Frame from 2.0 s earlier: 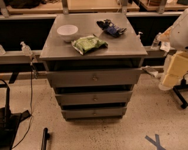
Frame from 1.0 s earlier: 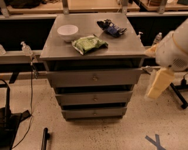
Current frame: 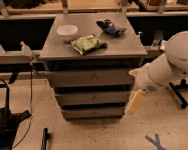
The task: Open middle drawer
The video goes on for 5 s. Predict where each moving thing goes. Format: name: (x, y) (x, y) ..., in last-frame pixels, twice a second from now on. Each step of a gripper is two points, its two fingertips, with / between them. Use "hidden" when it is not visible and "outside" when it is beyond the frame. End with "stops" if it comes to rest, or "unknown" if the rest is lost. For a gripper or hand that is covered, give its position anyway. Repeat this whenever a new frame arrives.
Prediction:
robot gripper: (129, 73)/(127, 113) (126, 80)/(123, 116) (122, 86)/(117, 118) (121, 89)/(117, 119) (118, 90)/(114, 119) (116, 90)/(112, 117) (117, 89)/(112, 116) (116, 88)/(113, 114) (114, 88)/(112, 113) (111, 89)/(110, 108) (110, 89)/(109, 102)

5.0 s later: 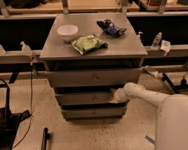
robot gripper: (110, 89)/(109, 102) (110, 92)/(110, 103) (110, 92)/(110, 107) (109, 97)/(110, 112) (108, 104)/(111, 117) (109, 101)/(111, 115) (109, 96)/(110, 109) (109, 94)/(110, 104) (110, 92)/(110, 102) (110, 93)/(109, 103) (110, 94)/(109, 104)

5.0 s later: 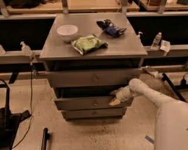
robot gripper: (110, 94)/(109, 104) (110, 95)/(109, 106) (106, 99)/(106, 112) (104, 100)/(104, 114) (103, 99)/(103, 111) (103, 97)/(103, 108) (104, 98)/(104, 100) (105, 99)/(105, 101) stops

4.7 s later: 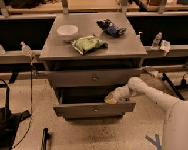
robot gripper: (105, 99)/(105, 101) (105, 99)/(105, 101) (107, 97)/(107, 99) (109, 94)/(110, 96) (110, 94)/(110, 96) (108, 97)/(108, 98) (106, 100)/(107, 102) (107, 102)/(107, 104) stops

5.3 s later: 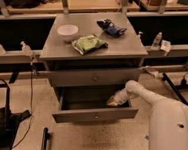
grey drawer with round knob: (95, 105) (95, 105) (95, 106) (95, 107) (95, 108) (95, 108) (95, 108) (96, 109) stops
robot gripper: (107, 103)/(107, 105) (106, 105)/(106, 107) (106, 107)/(106, 109) (107, 109)/(107, 111) (107, 110)/(107, 112) (105, 105)/(105, 107) (103, 108)/(104, 110) (101, 113)/(102, 115) (101, 115)/(102, 117) (102, 114)/(103, 116) (105, 109)/(105, 111)

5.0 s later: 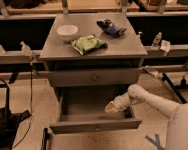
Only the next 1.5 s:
robot gripper: (105, 109)/(105, 111) (106, 105)/(107, 107) (107, 102)/(108, 104) (107, 103)/(107, 105)

